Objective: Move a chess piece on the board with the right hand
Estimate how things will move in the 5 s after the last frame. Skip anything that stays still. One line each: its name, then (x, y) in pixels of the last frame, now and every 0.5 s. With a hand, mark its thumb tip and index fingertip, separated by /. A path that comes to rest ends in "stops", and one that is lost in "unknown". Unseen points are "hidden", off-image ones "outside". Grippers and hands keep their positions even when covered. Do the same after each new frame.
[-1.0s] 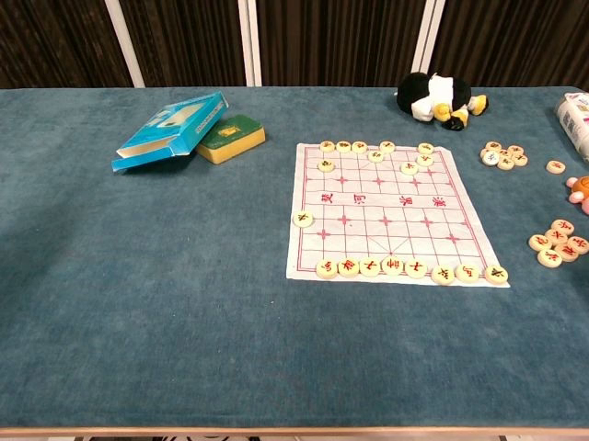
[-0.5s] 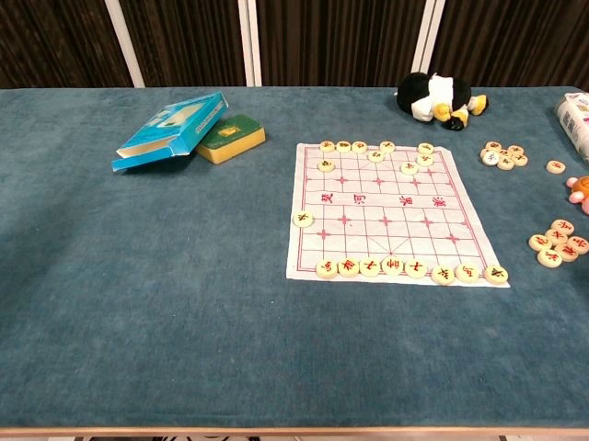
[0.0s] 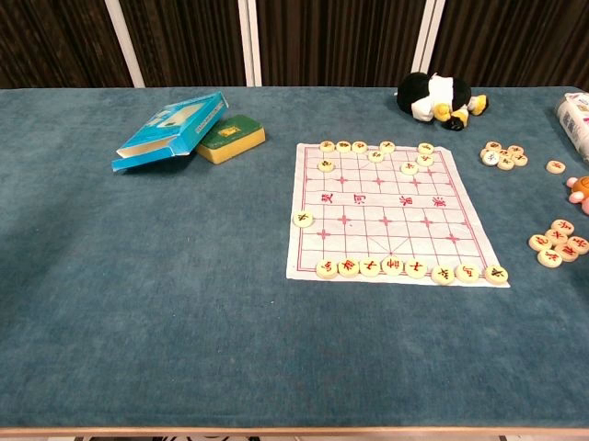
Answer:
right robot hand: outside outside outside outside outside outside (533, 269)/(498, 211) (497, 286)/(474, 241) (491, 286)/(474, 249) (481, 285)/(467, 253) (472, 285)/(462, 258)

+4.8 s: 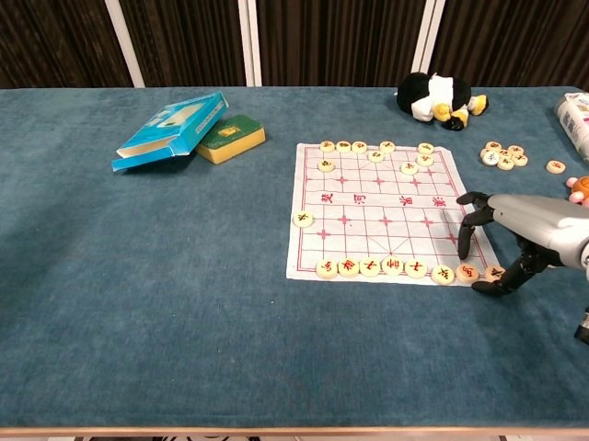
round wooden chess piece with red horse character: (467, 273) (467, 273) (467, 273) (465, 270) (463, 259) (468, 231) (471, 225) (472, 226) (474, 230) (477, 234) (478, 236)
right robot hand: (474, 286)/(463, 257) (469, 285)/(461, 260) (467, 285)/(463, 261) (464, 282)/(462, 259) (462, 270)/(460, 247) (467, 243)/(465, 220) (470, 235)/(468, 215) (471, 236)/(470, 216) (473, 240)/(472, 219) (477, 243)/(474, 223) (476, 244)/(469, 220)

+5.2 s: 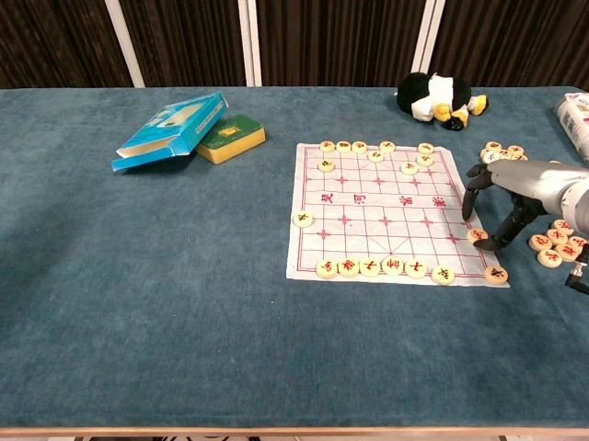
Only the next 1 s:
right robot hand: (475, 243)/(466, 218) (535, 174)/(510, 116) outside

